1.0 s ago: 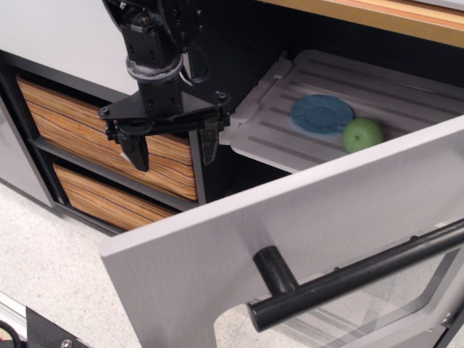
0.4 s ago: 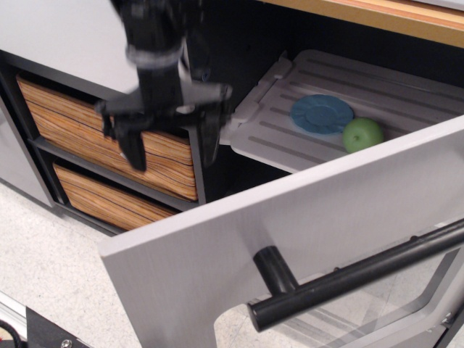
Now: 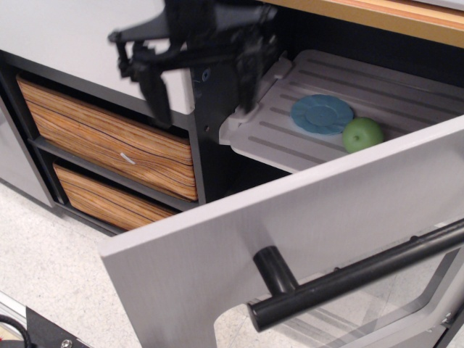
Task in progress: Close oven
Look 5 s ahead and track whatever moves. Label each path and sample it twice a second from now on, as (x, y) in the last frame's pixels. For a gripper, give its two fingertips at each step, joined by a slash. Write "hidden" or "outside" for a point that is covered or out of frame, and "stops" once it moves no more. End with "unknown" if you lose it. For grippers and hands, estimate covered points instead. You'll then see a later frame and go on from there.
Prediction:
gray oven door with black handle: (312, 262) (312, 262) (312, 262) (309, 258) (296, 236) (292, 224) (291, 225) (296, 201) (304, 175) (326, 157) (331, 154)
black robot gripper: (165, 126)/(248, 111) (216, 97)/(324, 79) (270, 170)/(398, 156) (276, 247)/(398, 239) (254, 187)/(365, 175) (244, 261)/(353, 264) (256, 330)/(356, 339) (268, 290)/(359, 292) (285, 241)/(365, 238) (292, 215)/(364, 209) (282, 200)/(357, 193)

